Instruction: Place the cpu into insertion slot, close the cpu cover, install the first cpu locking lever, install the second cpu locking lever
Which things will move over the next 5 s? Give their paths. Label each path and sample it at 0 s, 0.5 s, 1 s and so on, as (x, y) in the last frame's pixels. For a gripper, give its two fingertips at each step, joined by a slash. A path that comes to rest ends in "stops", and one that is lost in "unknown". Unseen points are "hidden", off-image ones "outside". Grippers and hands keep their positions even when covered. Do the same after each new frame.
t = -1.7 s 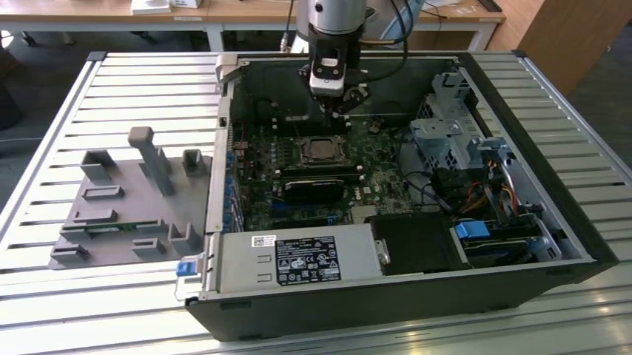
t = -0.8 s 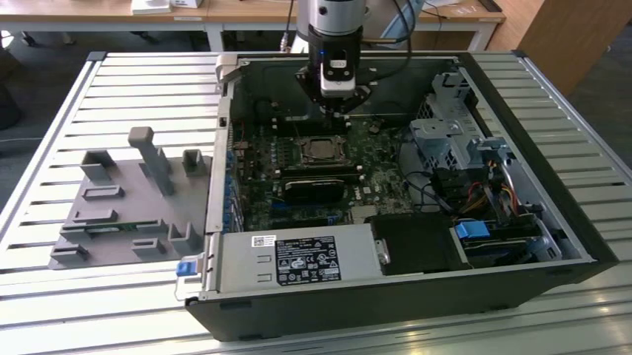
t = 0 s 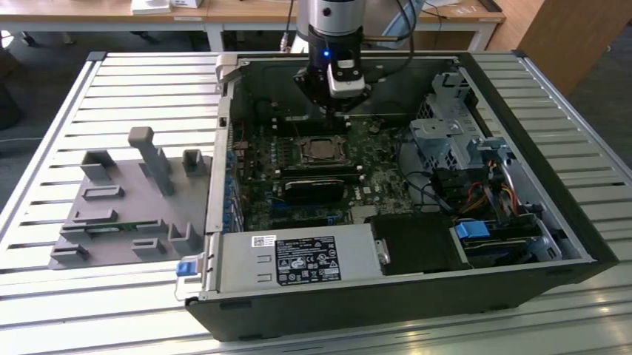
gripper: (331, 130)/(331, 130) (331, 130)/(331, 130) (331, 130)/(331, 130) (331, 129)/(331, 129) (331, 129)/(331, 129) (331, 129)/(331, 129) (330, 129)/(330, 129) (328, 129)/(328, 129) (326, 129)/(325, 129) (321, 130)/(320, 130) (316, 130)/(315, 130)

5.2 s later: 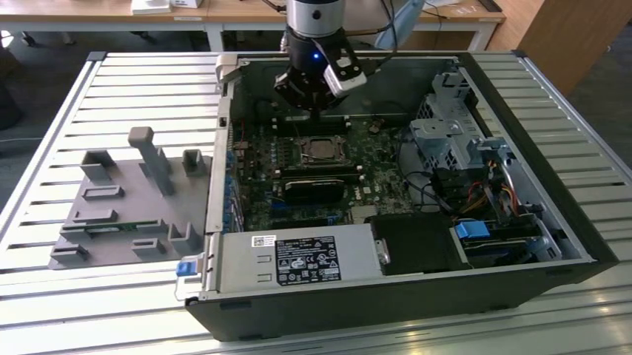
gripper: (314, 130)/(313, 130) (308, 131)/(307, 131) (302, 132)/(302, 132) (300, 133)/(300, 133) (297, 133)/(297, 133) (294, 134)/(293, 134) (290, 134)/(290, 134) (286, 134)/(286, 134) (285, 133)/(285, 133) (284, 128)/(284, 128) (286, 127)/(285, 127)

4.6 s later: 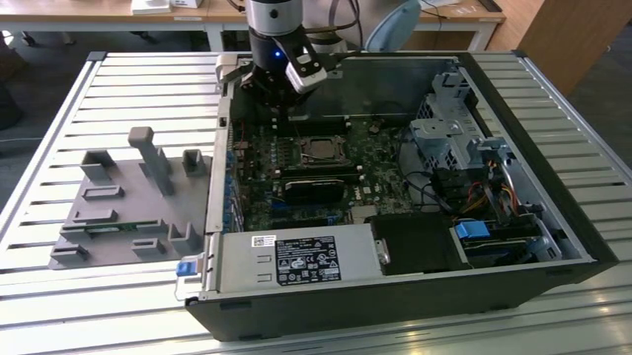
metal cpu locking lever: (297, 130) (297, 130) (299, 129) (304, 126) (314, 130) stops
gripper: (284, 127)/(284, 128) (287, 127)/(286, 127) (292, 127)/(292, 127) (301, 126)/(301, 126) (307, 126)/(307, 126) (307, 126)/(307, 126) (308, 125)/(307, 125) (309, 126)/(309, 126) stops

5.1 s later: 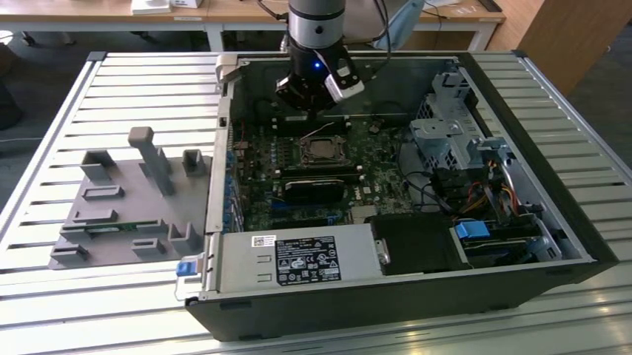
gripper: (312, 128)/(311, 128) (312, 129)/(312, 129) (314, 130)/(314, 130) (316, 130)/(315, 130) (318, 131)/(317, 131) (319, 131)/(319, 131) (321, 131)/(320, 131) (322, 131)/(322, 131) (323, 131)/(323, 131) stops

